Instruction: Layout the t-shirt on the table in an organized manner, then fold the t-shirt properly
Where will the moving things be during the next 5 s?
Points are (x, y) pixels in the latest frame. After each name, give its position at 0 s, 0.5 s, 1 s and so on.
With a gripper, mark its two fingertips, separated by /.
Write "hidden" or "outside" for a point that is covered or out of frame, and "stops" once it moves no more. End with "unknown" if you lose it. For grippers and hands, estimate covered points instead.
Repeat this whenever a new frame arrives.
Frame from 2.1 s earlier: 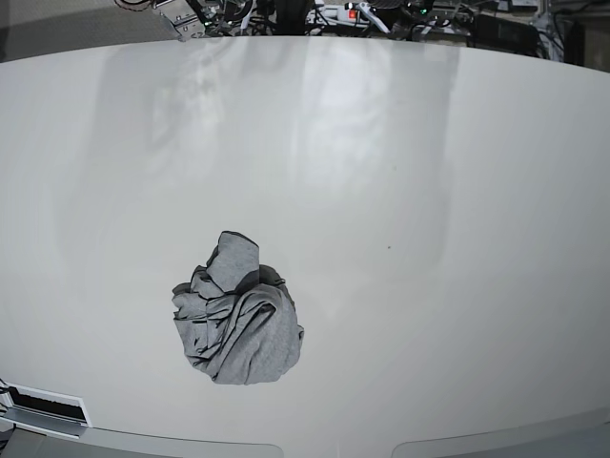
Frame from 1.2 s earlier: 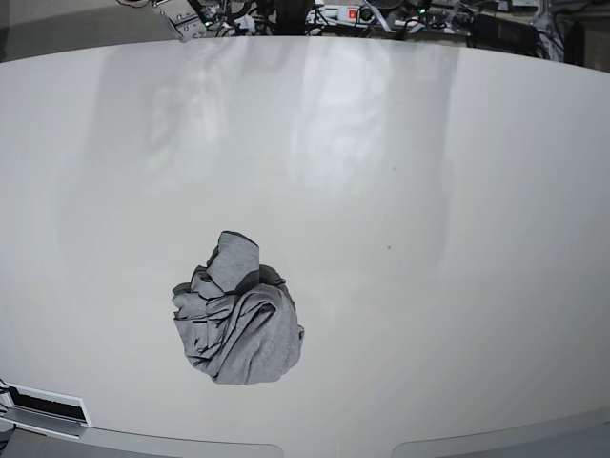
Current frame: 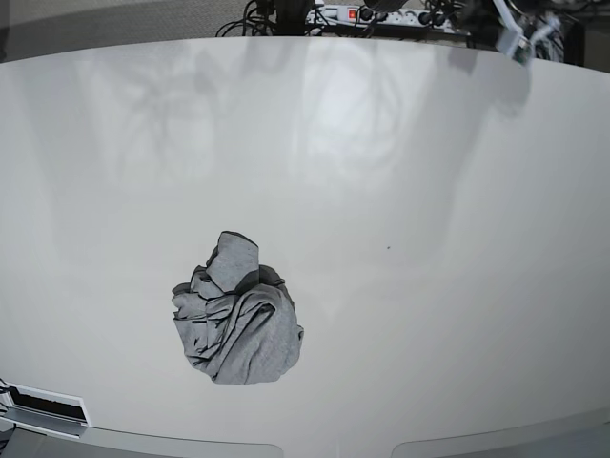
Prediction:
grey t-shirt: (239, 316) (239, 316) (239, 316) (239, 316) (239, 316) (239, 315) (233, 265) (214, 210) (180, 224) (157, 236) (158, 231)
robot's left gripper: (474, 15)/(473, 15) (510, 111)/(509, 110) (521, 179)/(521, 178) (486, 181)/(485, 181) (459, 190)/(458, 189) (459, 189)/(458, 189) (460, 184)/(459, 184) (459, 181)/(459, 180) stops
robot's right gripper: outside (151, 70)/(149, 71) (228, 189)/(226, 190) (234, 251)/(233, 251) (257, 263)/(228, 276) (242, 278)/(240, 279) (230, 248)/(228, 249) (237, 223)/(234, 225) (14, 269)/(11, 268) (32, 254)/outside (209, 229)/(167, 251)

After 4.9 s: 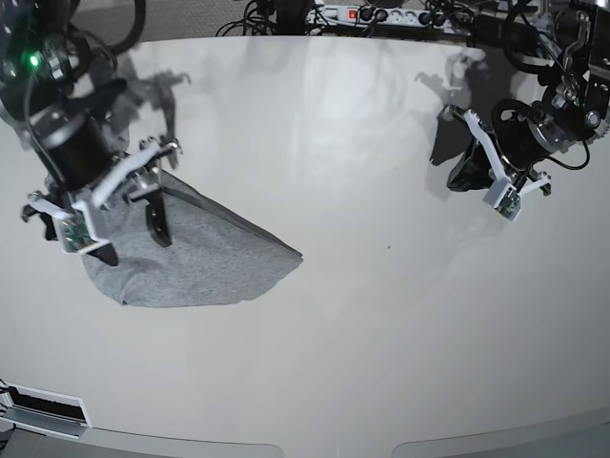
grey t-shirt: (158, 232) (158, 229) (198, 267) (163, 275) (179, 262) (209, 245) (238, 227) (244, 223) (246, 223) (193, 239) (175, 233)
robot's right gripper: (181, 239)/(133, 262) (210, 241)/(176, 259) (237, 319)/(229, 325) (173, 357)/(164, 361) (200, 315)/(192, 321) (218, 296)/(178, 323) (279, 253)/(278, 255) (303, 234)/(267, 272) (274, 267)/(272, 269) (124, 334)/(121, 335) (94, 269)/(50, 272)

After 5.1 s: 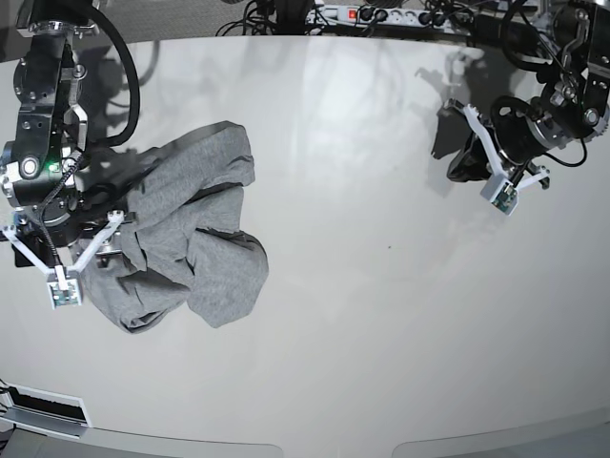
grey t-shirt: (173, 231) (173, 231) (173, 229) (251, 260) (293, 273) (292, 262) (301, 253) (308, 250) (324, 243) (331, 237) (334, 233)
robot's left gripper: (459, 168)/(459, 168) (459, 168)/(458, 168) (459, 168)/(458, 168) (459, 168)/(458, 168) (459, 168)/(458, 168) (459, 168)/(458, 168) (458, 167)/(458, 167) (458, 167)/(458, 167) (453, 168)/(453, 167) (464, 184)/(447, 171) (449, 177)/(419, 150)
robot's right gripper: (104, 271)/(60, 275) (254, 266)/(215, 296) (242, 245)/(212, 268) (273, 329)/(269, 334) (310, 361)/(304, 367) (333, 348)/(331, 351) (363, 214)/(336, 252) (335, 255)/(334, 256) (459, 273)/(458, 275) (470, 255)/(469, 256) (325, 287)/(297, 311)

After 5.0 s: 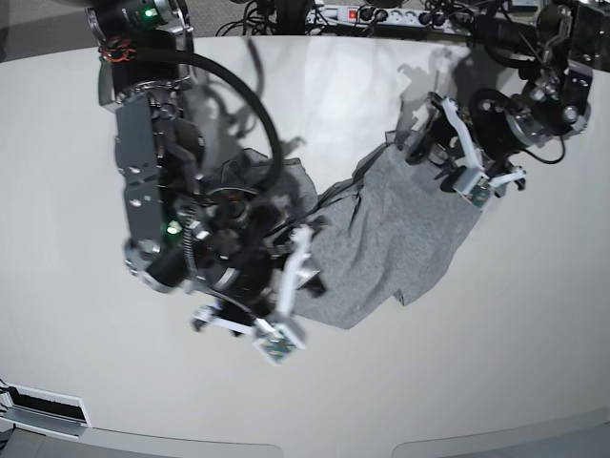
grey t-shirt: (334, 233) (334, 233) (334, 233) (334, 233) (320, 246) (324, 278) (345, 326) (229, 356) (92, 291) (154, 274) (264, 257)
robot's left gripper: (452, 181)/(421, 155) (466, 199)/(437, 179) (452, 189)/(450, 188) (453, 185)/(452, 183) (474, 207)/(472, 206) (556, 290)/(554, 288) outside/(608, 416) outside outside (598, 373)/(597, 372) (602, 360)/(601, 359)
robot's right gripper: (339, 289)/(311, 314) (258, 203)/(226, 222) (275, 187)/(239, 199) (261, 228)/(223, 237) (207, 247)/(204, 248) (116, 316)/(113, 318) (94, 399)/(91, 401) outside (10, 450)/(7, 452) (184, 301)/(183, 305) (415, 297)/(413, 300)

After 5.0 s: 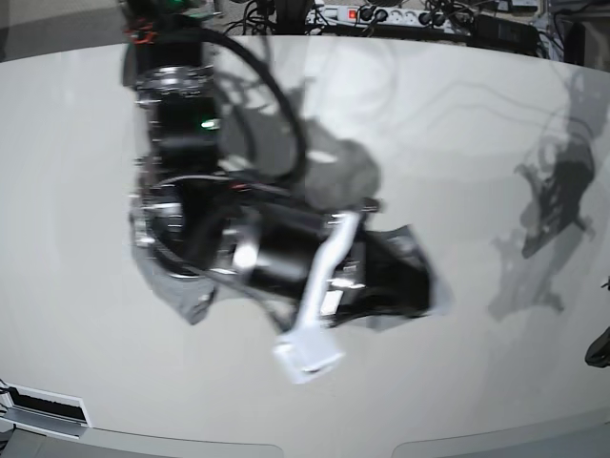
grey t-shirt: (272, 256) (317, 227) (262, 240) (253, 243) (243, 246) (238, 246) (239, 247) (244, 258) (263, 297) (282, 323) (283, 365)
robot's left gripper: (602, 360)/(601, 359) (605, 356)/(604, 355) (575, 351)/(575, 350) (470, 296)/(445, 276) (377, 271)/(351, 250) (321, 268)/(321, 268) (339, 246)/(319, 233) (329, 274)/(326, 272) (408, 384)/(405, 382) (533, 406)/(529, 405) outside
robot's right gripper: (440, 292)/(438, 295) (458, 316)/(456, 319) (106, 420)/(102, 420) (109, 370)/(106, 370) (88, 369)/(85, 369) (67, 360)/(64, 361) (71, 361)/(68, 361) (71, 361)/(68, 361) (44, 365)/(41, 365) (27, 368)/(24, 368) (33, 417)/(30, 418)

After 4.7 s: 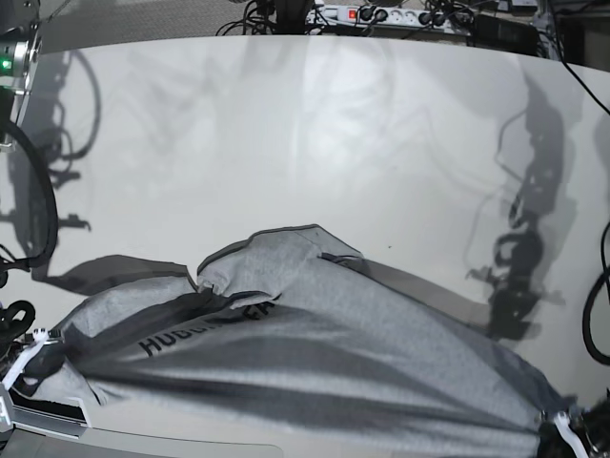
grey t-shirt: (291, 351) (278, 374) (243, 389) (310, 332) (294, 290) (294, 257) (303, 243) (304, 237) (300, 232) stops
robot's left gripper: (559, 450)/(556, 450) outside outside (503, 423)/(501, 421) (520, 271)/(518, 268) (559, 266)/(557, 264) (583, 264)/(567, 245) (523, 342)/(501, 331) (442, 296)/(418, 289) (462, 292)/(436, 286) (456, 274)/(430, 267)
robot's right gripper: (30, 385)/(27, 386) (17, 452)/(14, 453) outside (74, 332)/(72, 334) (85, 218)/(83, 220) (73, 195)/(71, 197) (90, 180)/(88, 182) (95, 172)/(84, 189) stops

